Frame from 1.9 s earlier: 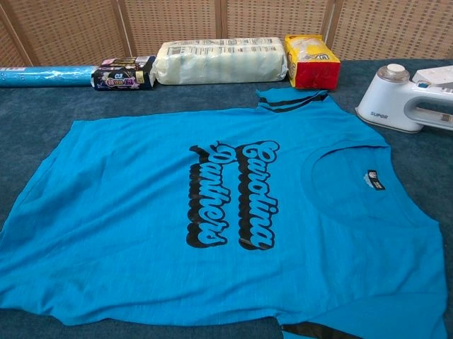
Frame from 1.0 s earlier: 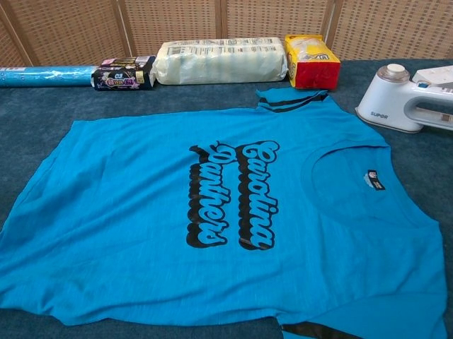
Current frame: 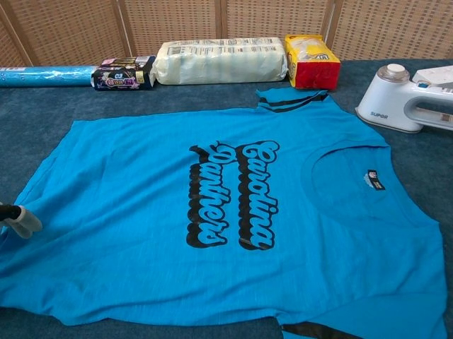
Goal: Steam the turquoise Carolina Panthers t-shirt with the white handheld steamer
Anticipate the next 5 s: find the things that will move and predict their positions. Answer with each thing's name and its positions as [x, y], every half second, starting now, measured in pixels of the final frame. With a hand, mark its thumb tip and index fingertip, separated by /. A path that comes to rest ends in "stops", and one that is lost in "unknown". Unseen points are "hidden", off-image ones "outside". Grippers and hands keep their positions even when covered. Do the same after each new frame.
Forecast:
left robot hand: [0, 297]/[39, 228] [2, 295]/[48, 226] [12, 293]/[70, 229] [30, 265]/[55, 243] [33, 249]/[42, 238] [42, 249]/[50, 239] [48, 243]/[56, 234] [59, 242]/[68, 233] [60, 244]/[69, 234] stops
right robot hand: outside outside outside outside outside [452, 81]/[437, 17] [408, 85]/[402, 6] [406, 95]/[401, 28] [419, 104]/[411, 43] [420, 103]/[415, 63] [422, 106]/[416, 78]

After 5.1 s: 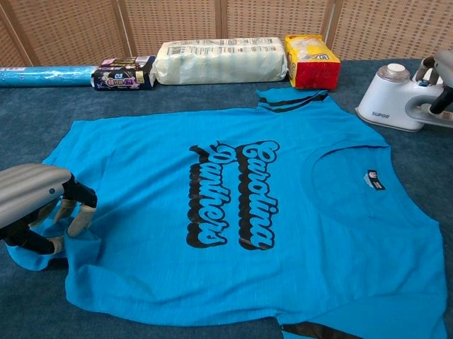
white handheld steamer: [406, 102] [408, 102] [403, 102] [395, 100] [394, 81] [375, 92] [352, 127] [331, 149] [310, 157] [291, 159] [290, 161]
left robot hand: [63, 244]/[71, 235] [63, 243]/[71, 234] [62, 244]/[71, 235] [61, 244]/[69, 234] [55, 233]/[63, 224] [59, 227]/[68, 218] [62, 226]/[71, 218] [65, 229]/[74, 220] stops
right robot hand: [422, 107]/[415, 81] [430, 106]/[426, 83] [419, 107]/[420, 82] [406, 105]/[411, 80] [406, 89]/[415, 63] [392, 100]/[386, 64] [366, 133]/[359, 99] [344, 153]/[337, 123] [326, 162]/[318, 133] [308, 164]/[297, 134] [307, 166]/[296, 136]

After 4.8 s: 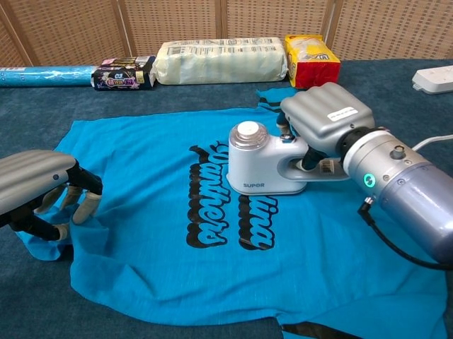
white handheld steamer: [281, 160] [304, 163] [294, 163] [285, 181] [285, 180] [291, 168] [304, 147] [300, 149] [297, 152] [319, 139] [326, 131]
right robot hand: [298, 165]/[286, 135] [321, 168]/[312, 138] [309, 167]/[300, 139] [302, 183]/[289, 151] [302, 183]/[290, 151] [308, 172]/[298, 142] [319, 152]/[311, 124] [315, 154]/[307, 125] [312, 157]/[304, 127] [334, 146]/[329, 116] [340, 138]/[336, 108]

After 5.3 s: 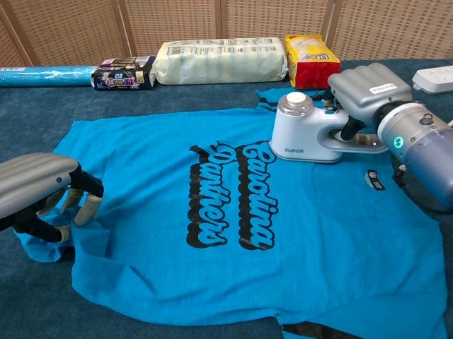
white handheld steamer: [321, 130] [301, 145] [316, 141] [304, 144] [317, 143] [319, 146] [300, 153] [289, 164] [302, 185] [310, 197] [311, 194]
right robot hand: [335, 136]/[329, 107] [316, 148]/[307, 120] [331, 146]/[325, 118] [319, 149]/[311, 120] [331, 148]/[325, 119] [334, 151]/[328, 122] [315, 157]/[307, 129] [305, 169]/[297, 139] [319, 189]/[309, 157] [326, 202]/[316, 169] [326, 199]/[319, 166]

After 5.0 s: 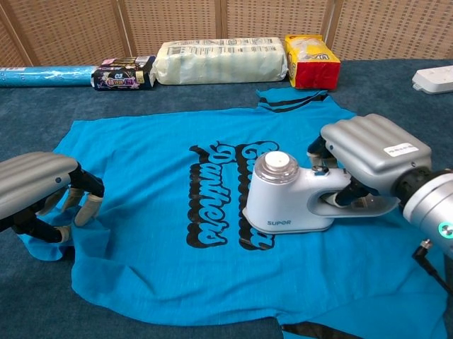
white handheld steamer: [311, 194] [309, 179] [309, 166] [308, 154] [316, 142] [338, 125] [365, 97] [385, 75] [392, 80] [390, 93] [389, 98]
left robot hand: [70, 233]/[78, 225] [74, 234]/[82, 225] [75, 232]/[84, 224] [76, 232]/[84, 223] [74, 231]/[82, 223] [69, 228]/[78, 220] [67, 227]/[75, 218] [65, 225]/[74, 216] stops
right robot hand: [326, 199]/[319, 166] [326, 186]/[322, 155] [325, 171]/[318, 141] [322, 158]/[315, 128] [329, 143]/[322, 115] [350, 118]/[346, 91] [378, 92]/[376, 65] [398, 73]/[407, 44] [405, 79]/[418, 52] [402, 93]/[411, 67] [401, 99]/[406, 70]

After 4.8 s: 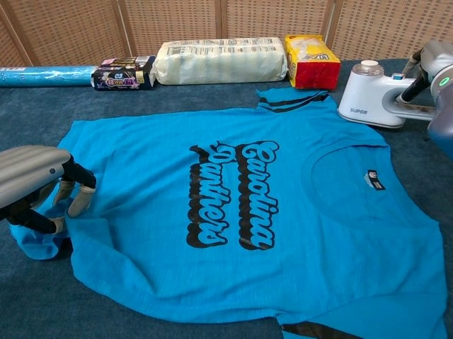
white handheld steamer: [387, 98] [392, 99] [396, 100] [399, 105] [403, 110] stops
left robot hand: [63, 224]/[71, 215] [67, 223]/[75, 214] [68, 223]/[76, 214] [70, 224]/[78, 216] [71, 225]/[79, 217] [73, 225]/[81, 218] [65, 235]/[75, 223] [32, 234]/[73, 190] outside outside outside
right robot hand: [398, 99]/[404, 73] [404, 99]/[409, 65] [409, 100]/[418, 55] [413, 107]/[424, 54] [420, 117]/[432, 60] [424, 118]/[435, 59] [419, 114]/[422, 59] [442, 105]/[444, 47] outside outside outside

